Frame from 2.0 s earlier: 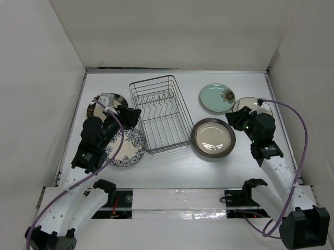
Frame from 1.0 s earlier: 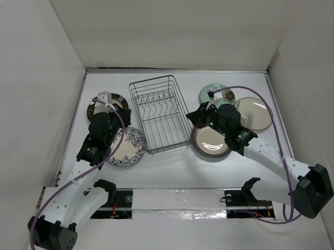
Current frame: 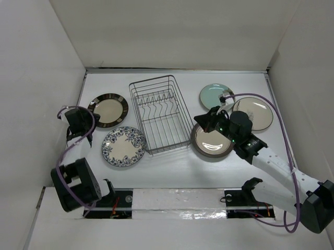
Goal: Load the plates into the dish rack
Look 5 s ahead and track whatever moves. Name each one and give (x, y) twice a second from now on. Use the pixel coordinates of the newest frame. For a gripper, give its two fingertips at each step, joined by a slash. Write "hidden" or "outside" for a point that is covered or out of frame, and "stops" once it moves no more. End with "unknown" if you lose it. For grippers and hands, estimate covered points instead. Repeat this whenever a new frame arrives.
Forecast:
cream plate with dark striped rim: (108, 110) (108, 110) (108, 110) (110, 107) (106, 104) (101, 93) (118, 79) (139, 89) (148, 97) (150, 97) (167, 88)
robot's left gripper: (93, 124)/(97, 115) (99, 130)/(102, 121) (98, 125)/(100, 117) (99, 120)/(100, 117) (94, 112)/(95, 111) (89, 106)/(90, 104) (98, 86)/(98, 85) (119, 95)/(119, 95) (127, 101)/(127, 101) (125, 104)/(129, 102) (123, 102)/(124, 102)
robot's right gripper: (194, 117)/(194, 117) (195, 117)/(195, 117) (196, 117)/(196, 117) (196, 117)/(196, 117) (196, 117)/(196, 117) (196, 117)/(196, 117) (178, 100)/(188, 96) (161, 90)/(170, 86) (160, 92)/(160, 92) (161, 92)/(162, 92) (178, 85)/(179, 85)

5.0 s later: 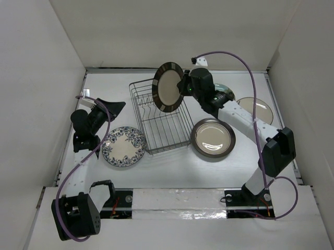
cream plate with dark striped rim: (169, 87) (157, 91) (151, 94) (148, 96) (143, 102) stops
blue floral plate: (124, 147) (124, 147) (124, 147) (124, 147) (124, 147) (124, 147) (124, 147) (124, 147) (120, 145) (115, 141) (115, 141)
robot's left gripper: (123, 102)/(124, 102) (124, 101)/(125, 101) (124, 101)/(125, 100) (124, 101)/(125, 100) (120, 103)/(121, 101) (112, 113)/(118, 107) (97, 145)/(107, 133) (99, 157)/(109, 146) (100, 153)/(107, 143) (91, 145)/(95, 133) (89, 138)/(92, 126)
robot's right gripper: (177, 84)/(179, 84) (164, 85)/(166, 85) (160, 89)/(161, 89) (156, 91)/(157, 91) (147, 97)/(150, 96) (138, 97)/(152, 92) (165, 103)/(179, 98) (186, 100)/(199, 98) (187, 101)/(199, 99) (184, 103)/(196, 101) (183, 103)/(195, 101)

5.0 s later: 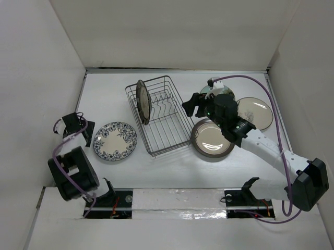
blue floral plate: (115, 141) (115, 141) (115, 141) (115, 141) (114, 136) (114, 136) (114, 136) (114, 136) (114, 136) (113, 129) (112, 127)
robot's left gripper: (90, 139)/(93, 126) (106, 130)/(106, 129) (122, 154)/(129, 147) (123, 160)/(135, 151) (120, 151)/(130, 140) (115, 133)/(123, 125) (115, 147)/(116, 145) (115, 157)/(118, 141) (118, 157)/(119, 143) (117, 147)/(117, 145) (107, 142)/(108, 140)
robot's right gripper: (183, 103)/(195, 101) (182, 103)/(194, 101) (183, 104)/(195, 102) (183, 104)/(195, 103) (183, 105)/(195, 103) (184, 105)/(196, 103) (183, 105)/(195, 103) (188, 103)/(199, 101) (189, 102)/(200, 100) (191, 101)/(202, 100) (192, 100)/(202, 99)

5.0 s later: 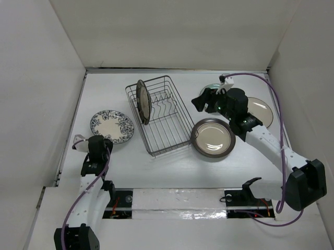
blue floral plate: (112, 127) (105, 119) (104, 96) (129, 90) (139, 87) (146, 85) (161, 79) (175, 78) (172, 85) (163, 91) (158, 93)
robot's left gripper: (107, 142)/(108, 140) (99, 134)/(100, 132) (95, 113)/(96, 111) (115, 102)/(116, 101) (122, 100)/(124, 99) (124, 100)/(125, 99) (115, 98)/(125, 94) (118, 100)/(121, 99) (120, 100)/(121, 99) stops
robot's right gripper: (192, 100)/(202, 99) (183, 102)/(187, 101) (166, 94)/(175, 90) (150, 90)/(160, 84) (154, 88)/(166, 84) (157, 86)/(157, 86) (171, 88)/(172, 88) (189, 79)/(190, 80) (182, 84)/(184, 84) (172, 89)/(174, 89) (165, 92)/(167, 91)

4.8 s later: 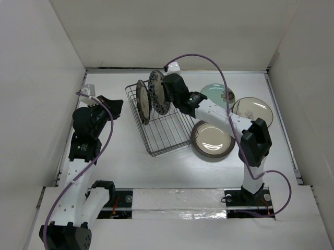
blue floral plate: (159, 92) (156, 94) (155, 97) (154, 100) stops
cream plate with metallic brown rim: (213, 138) (213, 138) (213, 138) (213, 138) (213, 138) (213, 138) (213, 138) (213, 138) (214, 136) (220, 134) (221, 103)
robot's left gripper: (121, 100)/(122, 100) (120, 100)/(122, 100) (121, 100)/(122, 100) (121, 100)/(122, 100) (121, 100)/(122, 100) (122, 101)/(123, 101) (124, 101)/(125, 101) (125, 102)/(126, 101) (124, 102)/(126, 101) (122, 102)/(129, 100) (121, 102)/(129, 100)
robot's right gripper: (167, 90)/(169, 90) (164, 92)/(165, 92) (161, 95)/(164, 95) (156, 92)/(162, 91) (195, 87)/(195, 87) (222, 124)/(232, 129) (227, 137)/(237, 145) (228, 140)/(233, 146) (229, 138)/(229, 139) (237, 135)/(237, 135) (244, 103)/(244, 103)

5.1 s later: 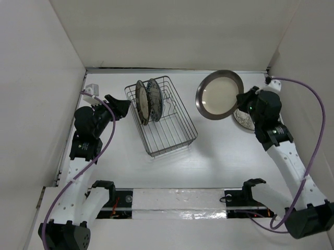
cream plate with metallic brown rim: (220, 95) (180, 81) (170, 85) (163, 89) (160, 92) (159, 94) (158, 97) stops
robot's right gripper: (238, 95)/(238, 95) (196, 73)/(196, 73) (182, 76)/(182, 76) (171, 80)/(171, 80) (166, 84)/(167, 84) (162, 87)/(168, 87) (158, 88)/(167, 87) (158, 84)/(170, 84) (214, 96)/(214, 96) (220, 107)/(224, 114) (221, 105)/(223, 112)

